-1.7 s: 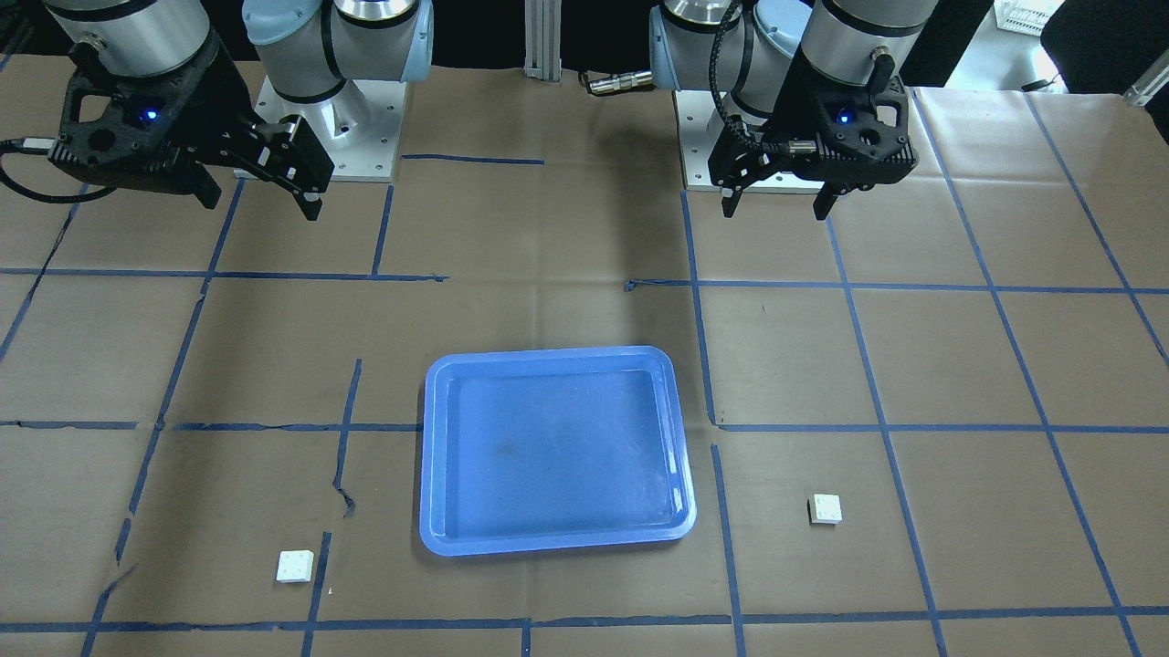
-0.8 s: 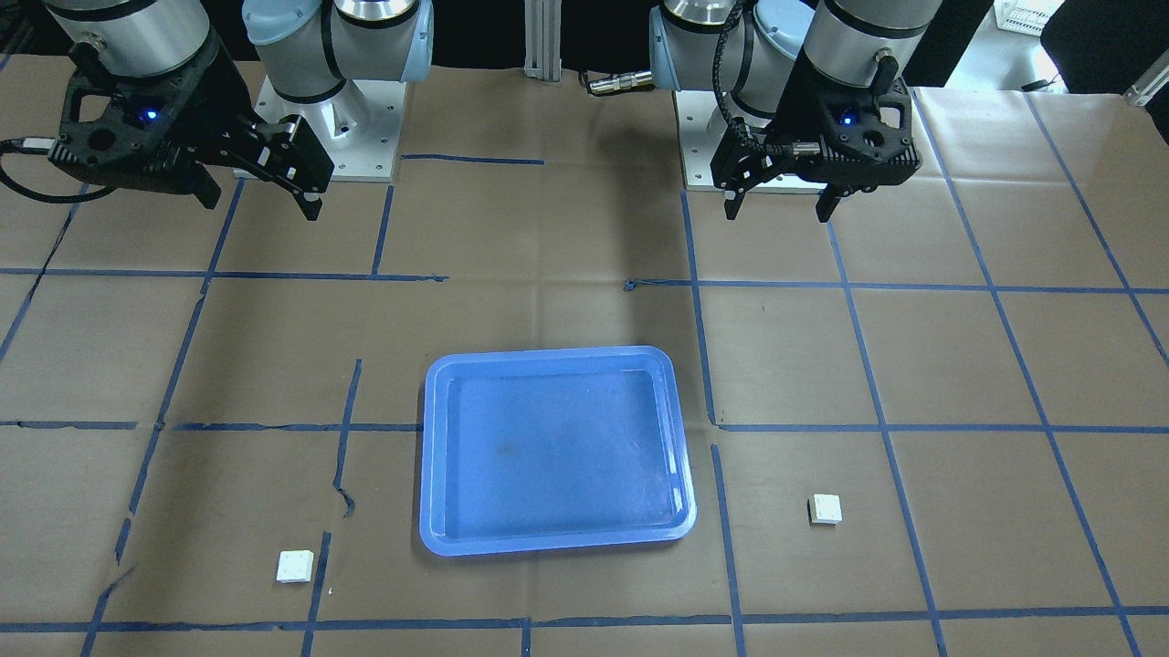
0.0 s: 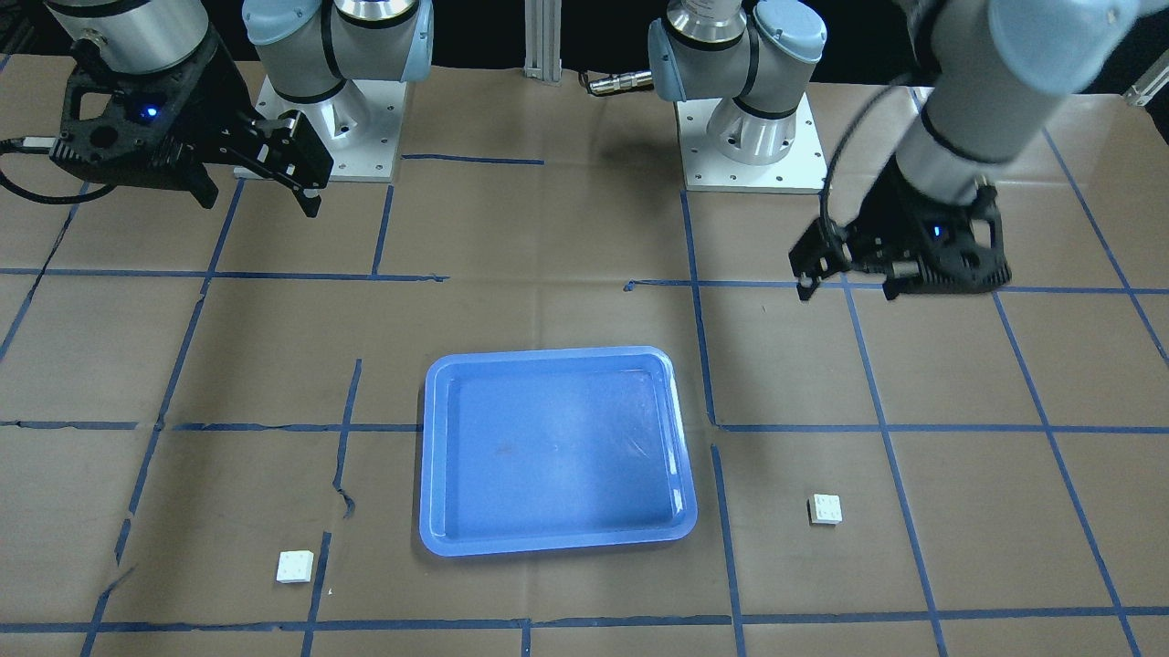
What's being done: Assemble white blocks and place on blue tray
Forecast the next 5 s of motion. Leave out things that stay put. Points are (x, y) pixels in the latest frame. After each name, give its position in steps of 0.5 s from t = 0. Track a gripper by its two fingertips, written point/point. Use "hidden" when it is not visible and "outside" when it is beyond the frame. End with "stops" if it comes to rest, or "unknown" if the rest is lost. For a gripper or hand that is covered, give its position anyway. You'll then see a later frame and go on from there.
white block: (826, 509) (826, 509) (826, 509) (826, 509) (730, 480) (629, 448) (588, 429) (580, 426) stops
white block: (294, 566) (294, 566) (294, 566) (294, 566) (294, 566) (294, 566) (294, 566) (294, 566) (294, 565) (292, 564) (306, 523)
robot's left gripper: (893, 385)/(818, 383) (876, 490)/(807, 482) (853, 510)/(798, 503) (837, 510)/(811, 506) (769, 497)/(743, 484) (618, 454)/(605, 431) (583, 436)/(580, 413) (575, 439)/(572, 409) (576, 445)/(569, 385) (623, 353)/(595, 292) (711, 279)/(643, 237)
robot's right gripper: (314, 206)/(217, 216) (297, 212)/(211, 264) (215, 285)/(169, 367) (134, 387)/(111, 480) (168, 469)/(147, 558) (230, 531)/(210, 617) (277, 526)/(262, 605) (295, 519)/(282, 595) (300, 519)/(289, 591) (304, 546)/(299, 575) (286, 543)/(280, 573)

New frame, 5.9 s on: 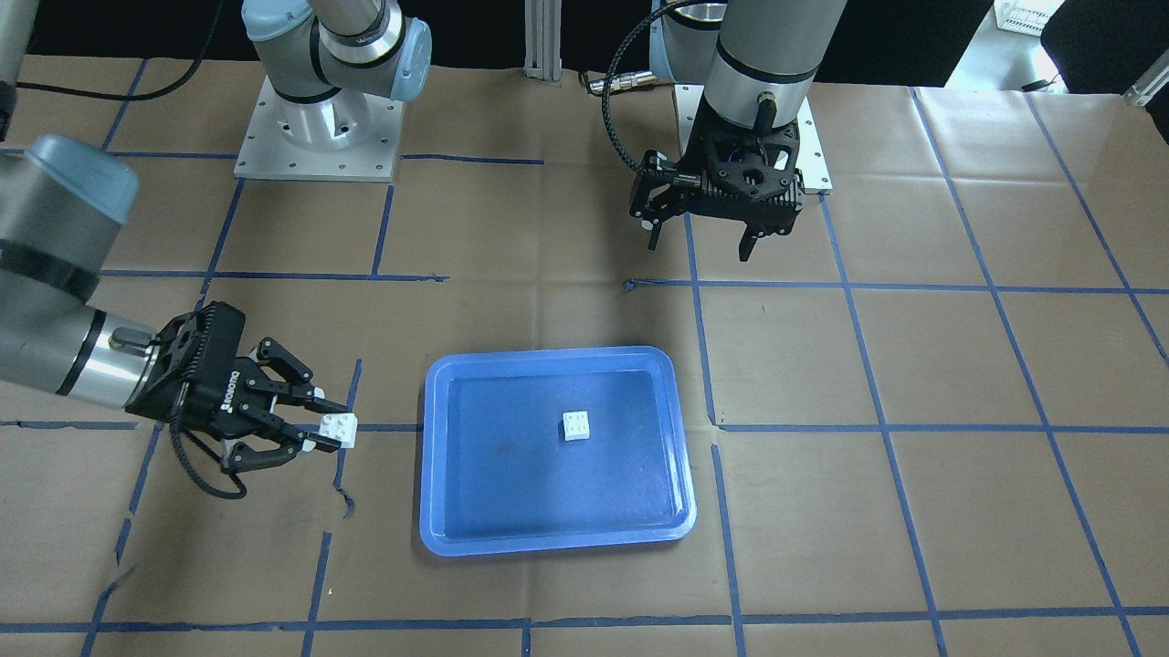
white block: (338, 431) (409, 430) (479, 429) (532, 428) (540, 426) (547, 424) stops
robot's right gripper: (390, 402)/(385, 430) (506, 387)/(500, 412) (538, 399)/(534, 422) (537, 416)/(534, 438) (545, 413)/(542, 436) (554, 410)/(552, 432) stops

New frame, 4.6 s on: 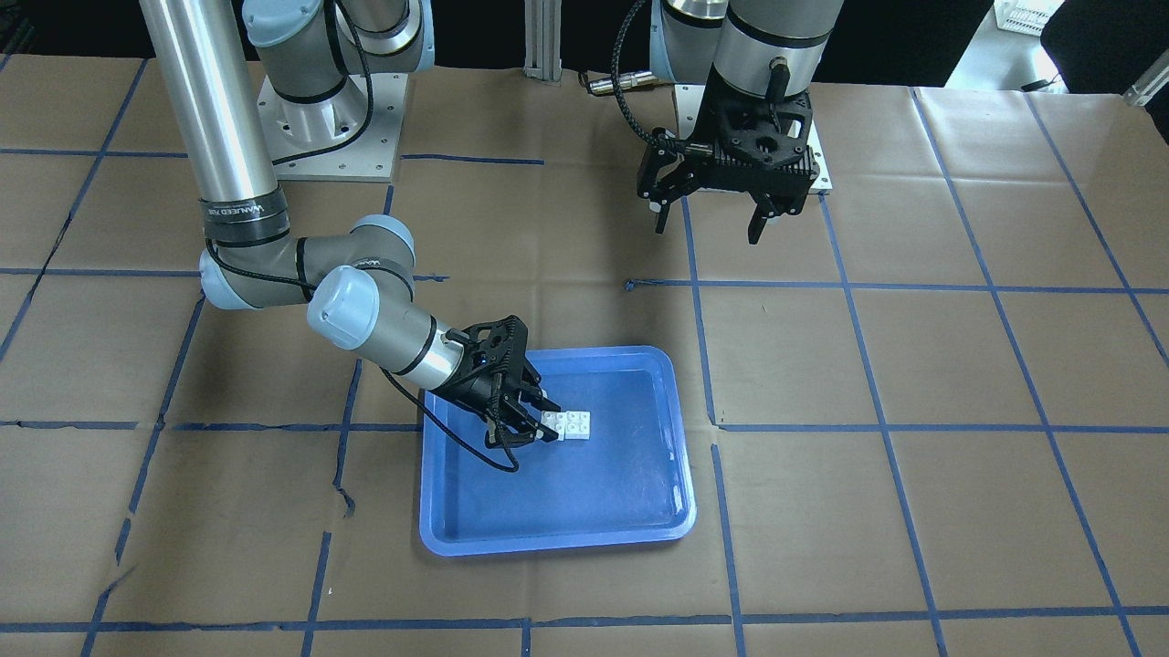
robot's right gripper: (559, 411)/(556, 434) (558, 411)/(555, 433) (559, 410)/(556, 433) (563, 409)/(561, 431) (564, 409)/(562, 431) (563, 410)/(562, 432) (563, 410)/(562, 432) (564, 404)/(561, 437) (559, 416)/(548, 477) (529, 432)/(500, 500) (421, 375)/(364, 443)

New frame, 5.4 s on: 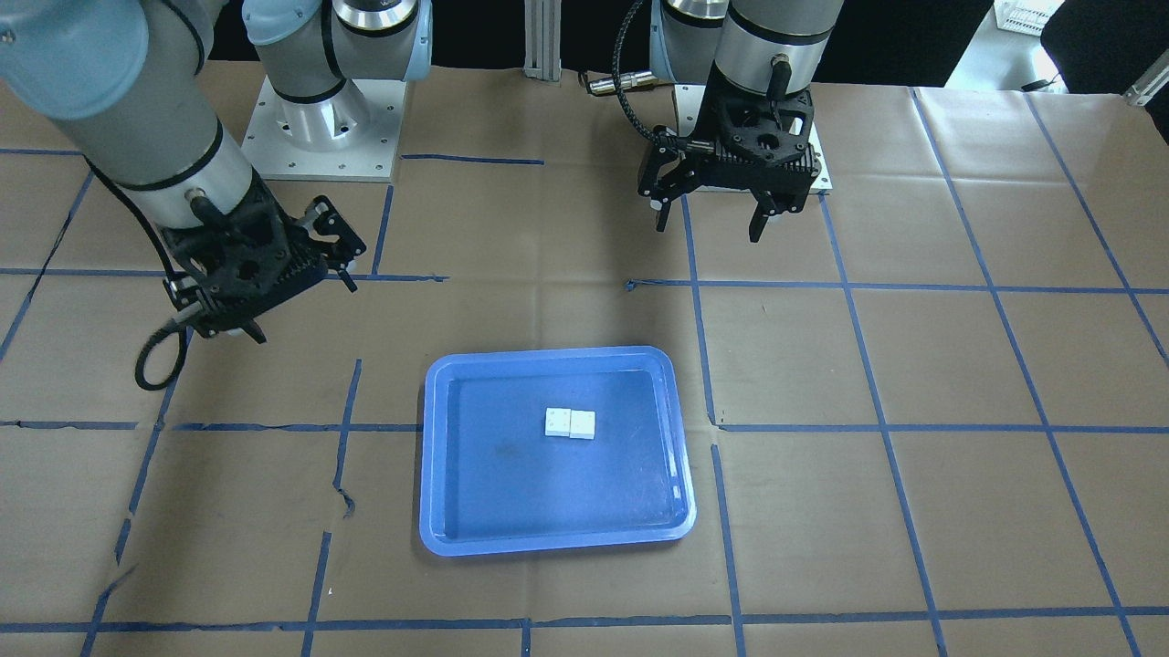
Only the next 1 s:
robot's right gripper: (353, 293)/(272, 339) (312, 209)/(213, 221) (313, 195)/(214, 198)

